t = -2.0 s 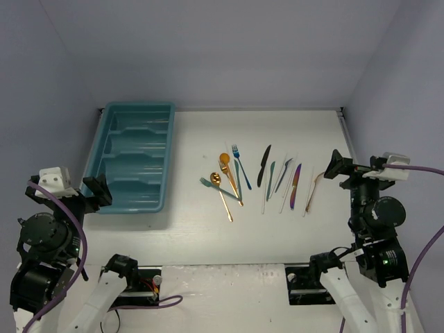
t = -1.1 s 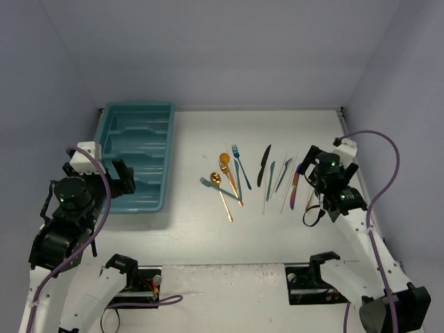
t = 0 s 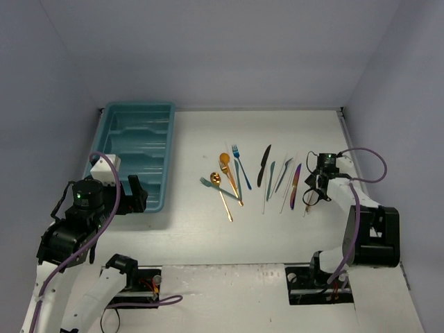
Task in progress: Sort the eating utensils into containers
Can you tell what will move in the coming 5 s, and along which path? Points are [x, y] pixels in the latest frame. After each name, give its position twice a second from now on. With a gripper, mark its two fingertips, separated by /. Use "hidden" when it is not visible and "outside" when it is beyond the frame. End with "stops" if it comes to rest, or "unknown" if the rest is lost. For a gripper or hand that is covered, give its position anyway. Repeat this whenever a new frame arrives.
ornate gold fork: [314, 191] [316, 191] [286, 171] [252, 148] [230, 139] [227, 137] [225, 137] [223, 138] [218, 141] [194, 140] [146, 151]
robot's left gripper: [124, 192]/[148, 192] [125, 192]/[149, 192] [131, 191]/[154, 192] [155, 173]/[176, 173] [190, 158]/[214, 164] [211, 156]/[232, 166] [208, 152]/[225, 161] [212, 157]/[219, 161] [213, 161]/[213, 161] [188, 163]/[188, 163] [132, 172]/[132, 172]
robot's right gripper: [312, 185]/[320, 191] [315, 188]/[317, 191] [314, 180]/[314, 180] [259, 138]/[259, 138] [227, 135]/[227, 135] [223, 135]/[223, 135] [221, 134]/[221, 134] [221, 135]/[221, 135] [217, 134]/[227, 139] [235, 123]/[255, 136] [276, 132]/[296, 147]

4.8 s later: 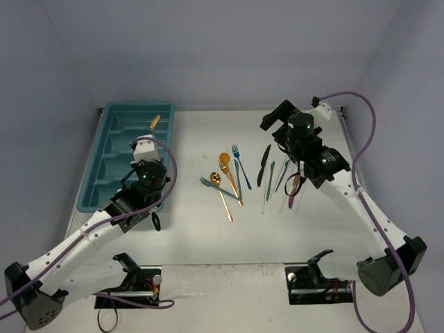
ornate gold fork: [153, 137] [138, 166] [134, 179] [137, 177] [138, 174] stops
robot's left gripper: [159, 163]/[159, 163] [126, 179]/[126, 179] [131, 176]/[131, 176] [138, 172]/[138, 172] [142, 168]/[143, 165] [141, 163]/[146, 153] [181, 160]/[197, 150] [218, 188]/[231, 181] [226, 193]/[234, 186] [227, 195]/[233, 189] [229, 194]/[232, 190]
robot's right gripper: [264, 118]/[284, 133] [280, 144]/[299, 158] [282, 152]/[302, 166] [283, 157]/[302, 170] [283, 159]/[303, 172] [283, 162]/[304, 172] [284, 171]/[306, 181] [287, 174]/[309, 183] [288, 177]/[311, 186] stops

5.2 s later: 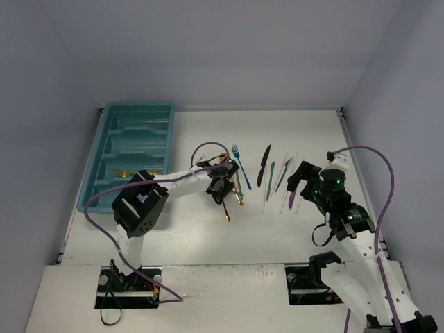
teal plastic fork: [222, 188] [222, 188] [221, 188] [221, 188] [219, 181] [217, 173] [184, 170] [132, 171] [130, 173] [134, 172] [134, 172]
robot's left gripper: [227, 196]/[230, 193] [227, 196]/[230, 192] [222, 193]/[227, 187] [222, 191]/[226, 186] [223, 190]/[224, 189] [222, 181]/[223, 181] [176, 169]/[177, 168] [137, 170]/[137, 170] [129, 173]/[131, 164] [120, 162]/[129, 143] [118, 170]/[136, 159]
robot's right gripper: [289, 178]/[312, 187] [289, 179]/[312, 187] [289, 179]/[312, 187] [289, 179]/[312, 187] [289, 179]/[312, 187] [289, 179]/[312, 187] [289, 179]/[311, 188] [288, 180]/[310, 189] [286, 182]/[309, 190] [283, 176]/[301, 183] [280, 164]/[289, 168]

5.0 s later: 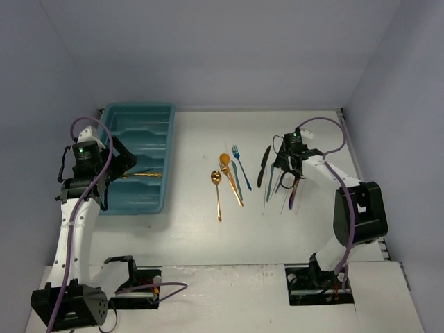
dark blue fork: [283, 175] [283, 175] [281, 174] [284, 170] [268, 152] [249, 160] [239, 166] [236, 166] [206, 169] [137, 161] [134, 167]
robot's left gripper: [118, 169]/[135, 157] [126, 181]/[144, 172] [131, 181]/[148, 173] [135, 179]/[152, 171] [186, 171]/[205, 175] [219, 170]/[233, 172] [234, 167]/[244, 168] [241, 169]/[241, 169] [217, 172]/[218, 172] [138, 158]/[138, 157] [136, 168]/[136, 168]
robot's right gripper: [280, 165]/[290, 169] [285, 167]/[290, 169] [286, 166]/[287, 166] [290, 161]/[290, 161] [273, 142]/[273, 142] [246, 150]/[246, 150] [239, 154]/[239, 154] [238, 155]/[238, 155] [246, 149]/[265, 152] [269, 162]/[288, 167] [273, 168]/[292, 173]

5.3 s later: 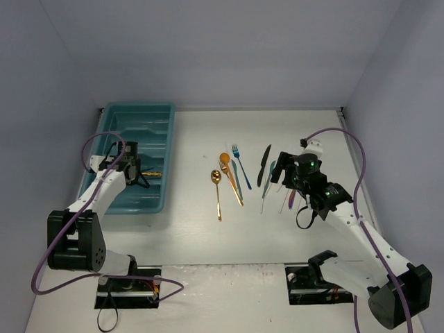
shiny blue metal fork: [241, 165] [241, 165] [241, 165] [241, 165] [241, 164] [245, 155] [238, 162] [230, 173] [225, 178] [221, 180] [179, 169]
robot's left gripper: [134, 172]/[135, 167] [133, 171]/[140, 152] [136, 164]/[155, 154] [143, 186]/[162, 181] [145, 187]/[164, 182] [154, 182]/[172, 177] [183, 163]/[203, 163] [201, 156]/[219, 157] [211, 152]/[220, 153] [215, 152]/[215, 152] [164, 145]/[164, 145]
robot's right gripper: [273, 172]/[293, 176] [267, 168]/[286, 170] [249, 164]/[259, 163] [238, 167]/[244, 165] [237, 159]/[238, 159] [244, 153]/[244, 153] [231, 151]/[231, 151] [225, 165]/[225, 165] [219, 168]/[219, 168] [218, 170]/[218, 170] [212, 168]/[225, 162]

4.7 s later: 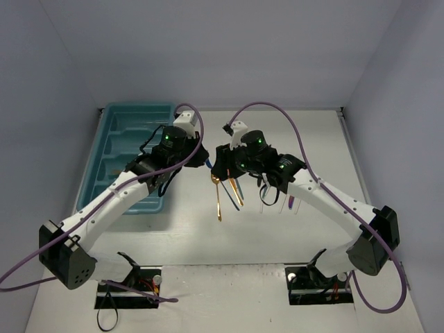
shiny blue metal fork: [219, 181] [144, 159] [127, 169] [132, 172] [137, 173] [137, 173] [137, 173] [137, 173] [137, 173] hidden hidden
smooth gold fork: [230, 182] [230, 182] [230, 182] [230, 182] [230, 182] [230, 182] [230, 182] [230, 181] [230, 178] [230, 164] [227, 167]
robot's left gripper: [209, 154]/[209, 154] [125, 144]/[125, 144] [99, 157]/[99, 157] [99, 162]/[108, 154] [130, 156]/[147, 148] [135, 177]/[153, 173] [138, 181]/[155, 177] [139, 183]/[157, 179] [142, 182]/[160, 178] [166, 168]/[182, 168] [200, 153]/[215, 156]
robot's right gripper: [212, 170]/[221, 166] [218, 164]/[233, 158] [237, 169]/[252, 165] [242, 173]/[252, 170] [230, 177]/[233, 175] [225, 178]/[227, 177] [226, 178]/[227, 178] [226, 177]/[226, 176] [228, 177]/[228, 177] [227, 159]/[227, 159] [222, 166]/[222, 166]

